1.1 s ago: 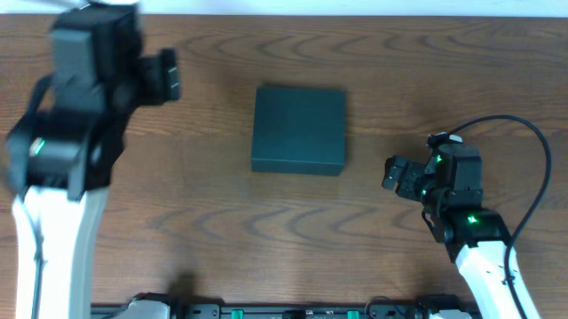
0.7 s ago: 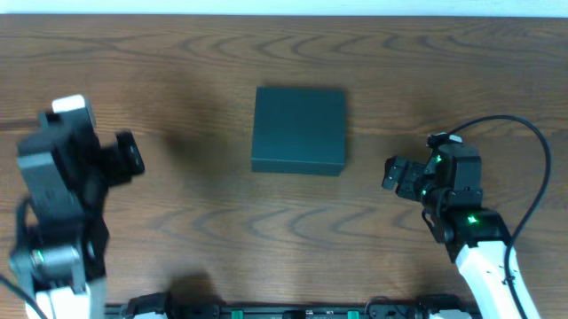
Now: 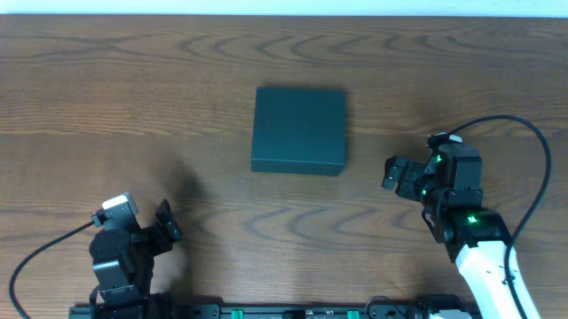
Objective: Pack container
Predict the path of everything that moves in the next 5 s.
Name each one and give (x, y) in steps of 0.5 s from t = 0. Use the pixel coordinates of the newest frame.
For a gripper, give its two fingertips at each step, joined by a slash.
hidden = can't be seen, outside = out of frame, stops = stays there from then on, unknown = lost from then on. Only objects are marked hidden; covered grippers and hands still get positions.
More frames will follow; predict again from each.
robot's left gripper: (123, 217)/(166, 202) (146, 221)/(187, 212) (143, 215)/(185, 207) stops
robot's right gripper: (388, 162)/(429, 173) (388, 162)/(429, 173) (388, 162)/(429, 173) (388, 162)/(429, 173) (388, 162)/(429, 173) (416, 164)/(464, 175) (406, 194)/(452, 200) (409, 190)/(456, 196) stops

